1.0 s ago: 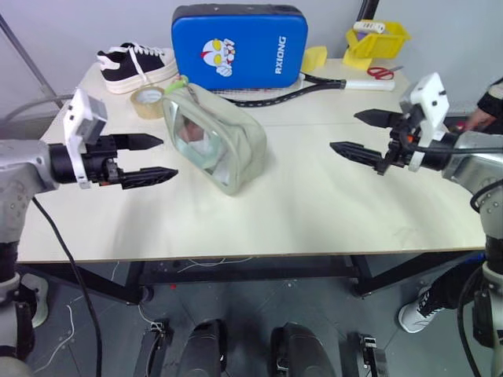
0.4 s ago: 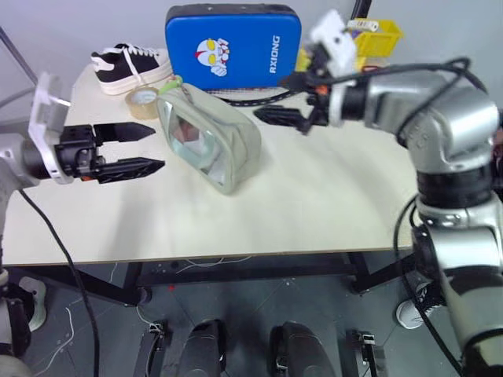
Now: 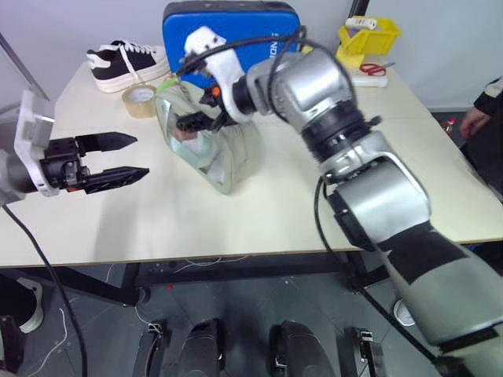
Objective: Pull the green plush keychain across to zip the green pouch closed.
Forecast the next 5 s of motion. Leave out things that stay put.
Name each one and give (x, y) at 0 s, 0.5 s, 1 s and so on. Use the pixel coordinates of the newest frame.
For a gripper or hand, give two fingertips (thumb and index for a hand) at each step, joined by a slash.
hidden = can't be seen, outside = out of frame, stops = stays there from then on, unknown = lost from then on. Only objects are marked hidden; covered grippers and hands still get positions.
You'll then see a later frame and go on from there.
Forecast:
green pouch: (207, 137) (200, 132) (226, 171) (243, 170) (246, 177) stops
green plush keychain: (168, 83) (152, 86) (145, 161) (173, 145) (177, 152) (177, 152) (179, 149) (179, 146) (176, 144) (174, 127) (182, 132)
left gripper: (138, 139)/(150, 170) (137, 141)/(150, 175) (147, 141)/(158, 176) (163, 145)/(172, 180) (166, 144)/(174, 178) (168, 147)/(178, 179) (175, 149)/(188, 178) (172, 144)/(182, 166) (175, 144)/(182, 159) (176, 130)/(178, 137) (184, 135)/(186, 141)
right gripper: (198, 97)/(176, 123) (199, 104)/(192, 120) (244, 144)/(241, 156) (265, 142)/(259, 155) (284, 154)/(280, 171) (307, 154)/(302, 172) (306, 164)/(302, 173) (306, 164)/(302, 174) (305, 165)/(300, 175) stops
human hand: (468, 130)/(463, 137) (439, 117)/(435, 125) (464, 132)/(459, 141) (471, 132)/(467, 141) (455, 126)/(450, 132) outside (481, 130)/(475, 137) outside outside outside outside

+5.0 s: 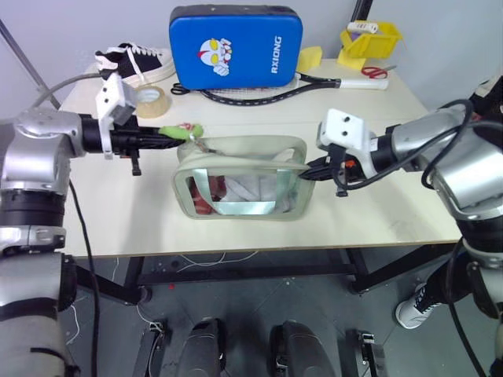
green pouch: (243, 177) (240, 179) (240, 178) (240, 177) (242, 177) (247, 177) (248, 177) (257, 179) (254, 189) (247, 179) (241, 167)
green plush keychain: (182, 132) (222, 153) (222, 149) (222, 145) (222, 144) (226, 142) (244, 134) (362, 163) (339, 203) (325, 186) (311, 172)
left gripper: (184, 135)/(186, 141) (219, 134)/(225, 167) (192, 147)/(195, 182) (182, 162)/(188, 189) (189, 167)/(193, 172) (193, 166)/(197, 170) (194, 165)/(198, 170) (199, 169)/(204, 174) (195, 174)/(199, 178) (191, 173)/(195, 177) (185, 159)/(191, 175)
right gripper: (303, 167)/(298, 176) (299, 167)/(295, 176) (299, 165)/(294, 174) (296, 154)/(290, 172) (288, 128)/(281, 171) (229, 119)/(216, 147) (244, 125)/(240, 132) (359, 159)/(357, 167) (338, 199)/(336, 207) (344, 172)/(332, 186) (353, 142)/(330, 167)
human hand: outside (465, 124)/(461, 131) (466, 125)/(462, 133) (463, 123)/(458, 132) outside (468, 137)/(464, 145) (467, 131)/(462, 139) (469, 126)/(464, 134) (472, 134)/(468, 143) (465, 133)/(461, 141) (457, 132)/(452, 139)

